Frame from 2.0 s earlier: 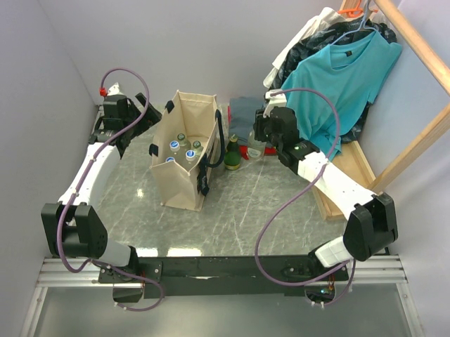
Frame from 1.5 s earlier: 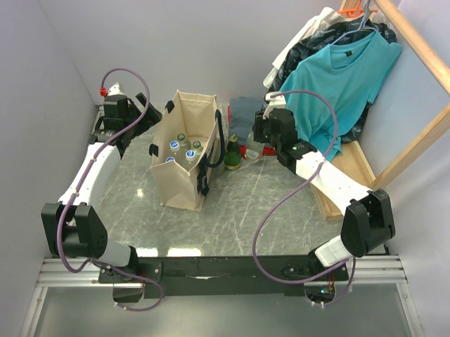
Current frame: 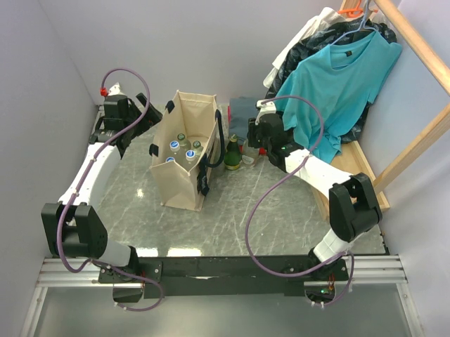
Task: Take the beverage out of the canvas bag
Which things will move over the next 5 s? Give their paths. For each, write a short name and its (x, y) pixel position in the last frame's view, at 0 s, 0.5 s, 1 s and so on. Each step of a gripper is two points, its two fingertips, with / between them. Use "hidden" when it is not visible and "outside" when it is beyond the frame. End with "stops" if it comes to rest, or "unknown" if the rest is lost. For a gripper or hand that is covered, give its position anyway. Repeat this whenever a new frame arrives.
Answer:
robot's right gripper: (248, 135)/(255, 134) (249, 132)/(256, 131) (249, 141)/(256, 140) (248, 142)/(255, 140) (248, 141)/(255, 140) (248, 141)/(256, 141) (246, 137)/(259, 136) (246, 118)/(261, 117) (206, 106)/(220, 99) (179, 132)/(189, 122) (185, 154)/(194, 145)

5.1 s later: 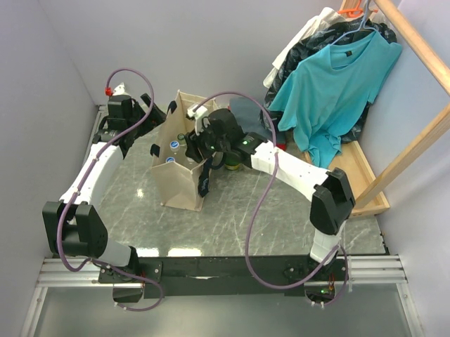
robot's left gripper: (146, 127)/(165, 115) (144, 124)/(164, 112) (135, 117)/(155, 104) (133, 117)/(153, 104) (131, 118)/(152, 106) (130, 121)/(150, 108) (130, 125)/(151, 112) (130, 126)/(151, 114) (130, 130)/(151, 118) stops
robot's right gripper: (187, 155)/(195, 146) (185, 136)/(196, 126) (186, 130)/(196, 121) (182, 140)/(191, 132) (179, 143)/(188, 134) (176, 144)/(185, 135) (175, 145)/(184, 136) (177, 144)/(182, 139) (177, 141)/(181, 137) stops

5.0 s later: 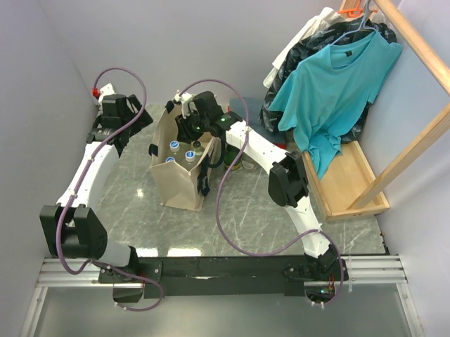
clear glass bottle with green cap: (184, 147) (185, 145) (185, 143) (186, 141) (186, 137) (187, 128) (189, 123) (189, 128) (189, 130) (189, 127) (193, 128)
robot's right gripper: (178, 139)/(183, 135) (180, 137)/(185, 133) (181, 135)/(185, 131) (180, 129)/(185, 125) (179, 124)/(184, 120) (181, 121)/(186, 117) (182, 110)/(187, 105) (181, 116)/(186, 111) (179, 117)/(185, 112) (181, 113)/(186, 107) (183, 114)/(189, 107)

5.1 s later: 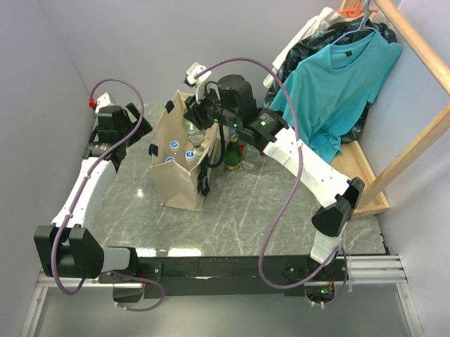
clear glass bottle with green cap: (194, 130) (200, 125) (213, 128) (228, 133) (233, 145) (233, 154) (235, 159) (235, 160) (233, 164) (232, 168) (231, 168)
robot's right gripper: (184, 115)/(190, 108) (190, 110)/(196, 103) (204, 112)/(211, 105) (222, 116)/(229, 110) (227, 129)/(234, 123) (228, 138)/(235, 133) (231, 147)/(238, 143) (233, 147)/(240, 144) (230, 151)/(236, 148) (228, 157)/(235, 154) (228, 156)/(235, 153)

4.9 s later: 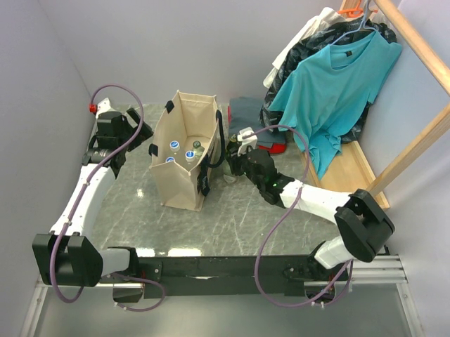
robot's right gripper: (228, 156)/(235, 154) (228, 155)/(234, 153) (228, 157)/(235, 154) (227, 156)/(235, 153) (225, 148)/(235, 144) (225, 139)/(236, 134) (220, 129)/(233, 123) (217, 128)/(231, 119) (207, 127)/(219, 118) (196, 125)/(207, 115) (191, 125)/(202, 115)

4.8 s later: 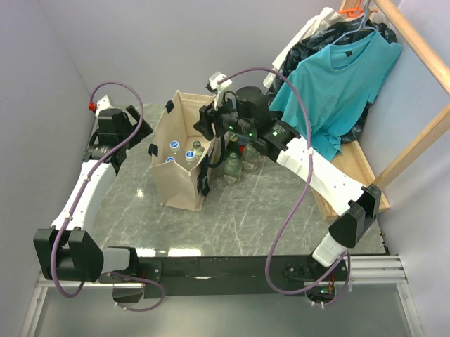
robot's left gripper: (129, 139)/(148, 125) (129, 138)/(148, 125) (128, 140)/(148, 126) (128, 140)/(148, 126) (123, 137)/(143, 123) (111, 126)/(130, 111) (113, 122)/(132, 108) (115, 125)/(133, 110) stops
robot's right gripper: (194, 126)/(205, 116) (183, 128)/(193, 119) (184, 138)/(194, 129) (182, 138)/(193, 129) (186, 140)/(197, 132) (193, 152)/(204, 144) (192, 150)/(203, 142) (192, 152)/(203, 144) (193, 148)/(198, 144) (193, 147)/(198, 143) (194, 143)/(199, 140)

